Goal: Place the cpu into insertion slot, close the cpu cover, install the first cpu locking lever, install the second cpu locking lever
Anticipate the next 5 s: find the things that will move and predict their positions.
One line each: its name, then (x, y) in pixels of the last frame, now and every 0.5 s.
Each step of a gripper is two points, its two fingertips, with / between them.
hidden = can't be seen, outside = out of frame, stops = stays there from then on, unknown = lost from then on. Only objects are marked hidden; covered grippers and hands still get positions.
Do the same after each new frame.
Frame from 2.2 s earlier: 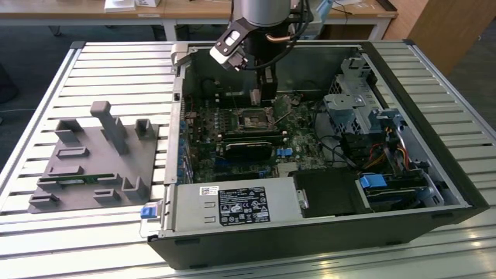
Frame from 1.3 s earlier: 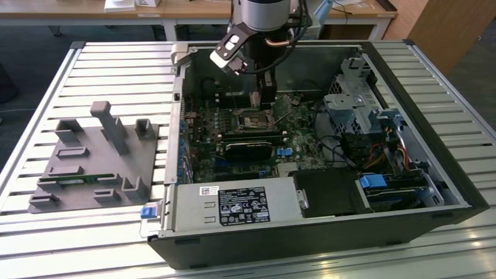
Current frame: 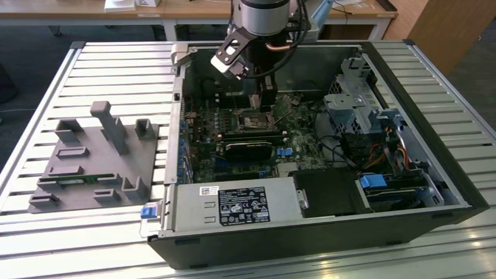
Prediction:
silver cpu chip: (258, 102) (258, 102) (258, 102) (257, 104) (257, 105) (257, 105) (257, 106) (257, 107) (257, 108) (256, 110) (255, 112)
gripper: (264, 115)/(261, 100) (264, 115)/(261, 101) (264, 115)/(261, 101) (263, 116)/(260, 102) (263, 117)/(260, 103) (263, 118)/(260, 103) (263, 118)/(260, 104) (263, 119)/(260, 104) (262, 120)/(259, 106) (261, 122)/(258, 107) (259, 124)/(257, 110)

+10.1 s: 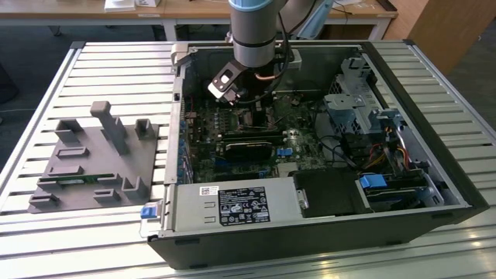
gripper: (257, 131)/(254, 115) (257, 130)/(254, 114) (257, 128)/(254, 112) (256, 126)/(254, 113) (257, 123)/(255, 116) (256, 120)/(256, 118) (256, 119)/(256, 119) stops

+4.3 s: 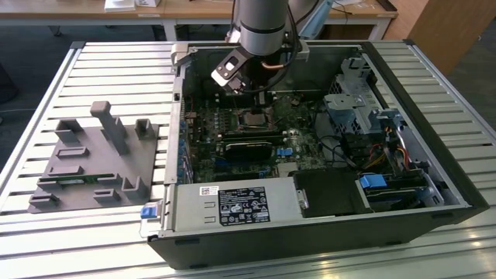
gripper: (256, 117)/(256, 116) (256, 116)/(256, 115) (256, 115)/(256, 115) (256, 115)/(256, 114) (257, 114)/(256, 114) (257, 113)/(257, 113) (257, 112)/(257, 112) stops

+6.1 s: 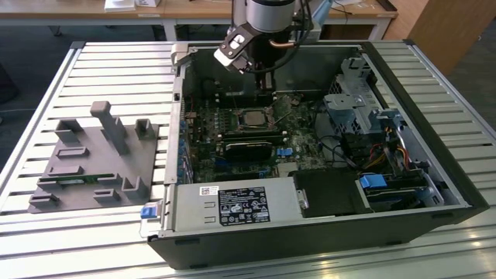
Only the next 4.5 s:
gripper: (261, 105)/(261, 104) (262, 104)/(262, 103) (265, 103)/(265, 102) (268, 102)/(268, 101) (276, 102)/(276, 101) (281, 102)/(281, 101) (282, 102)/(282, 102) (285, 102)/(285, 102) (288, 102)/(287, 101) (290, 102)/(290, 101)

